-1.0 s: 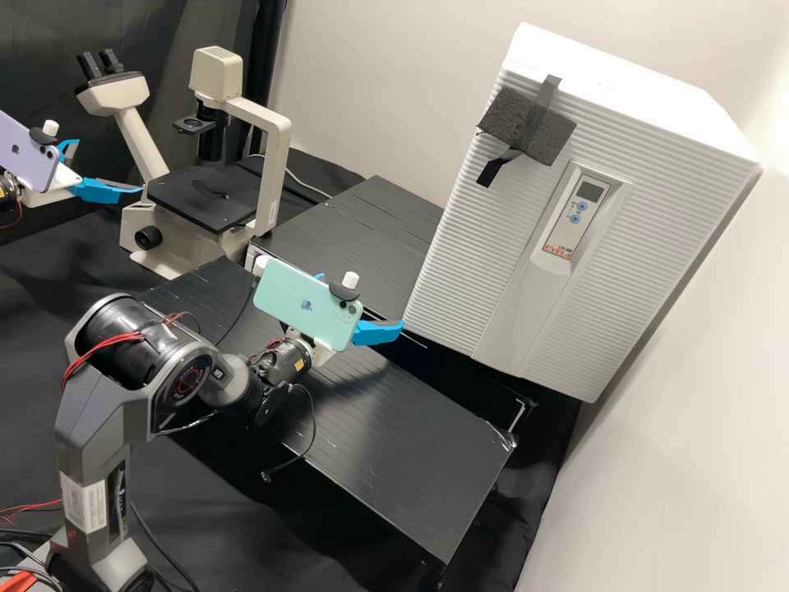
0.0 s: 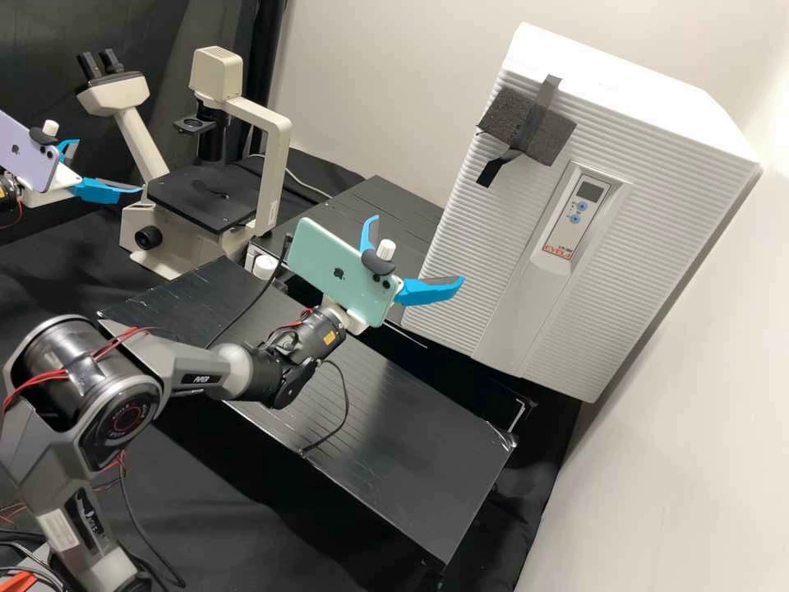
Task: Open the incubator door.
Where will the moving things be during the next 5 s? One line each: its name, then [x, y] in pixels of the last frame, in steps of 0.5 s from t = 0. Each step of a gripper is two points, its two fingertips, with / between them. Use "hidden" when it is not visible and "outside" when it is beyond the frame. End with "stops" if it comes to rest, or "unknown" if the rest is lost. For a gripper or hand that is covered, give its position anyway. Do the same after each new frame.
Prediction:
white ribbed incubator door: [567, 238] [567, 238] [567, 238] [567, 238] [567, 238] [567, 238] [567, 238] [567, 241] [568, 248] [585, 273] [602, 294]
robot's right gripper: [459, 283]/[374, 222] [506, 272]/[430, 201] [514, 265]/[437, 195] [504, 255]/[456, 211] [502, 254]/[454, 211] [501, 252]/[451, 211] [501, 254]/[451, 213] [502, 262]/[451, 222] [498, 287]/[444, 242] [502, 377]/[437, 267] [468, 337]/[386, 237]

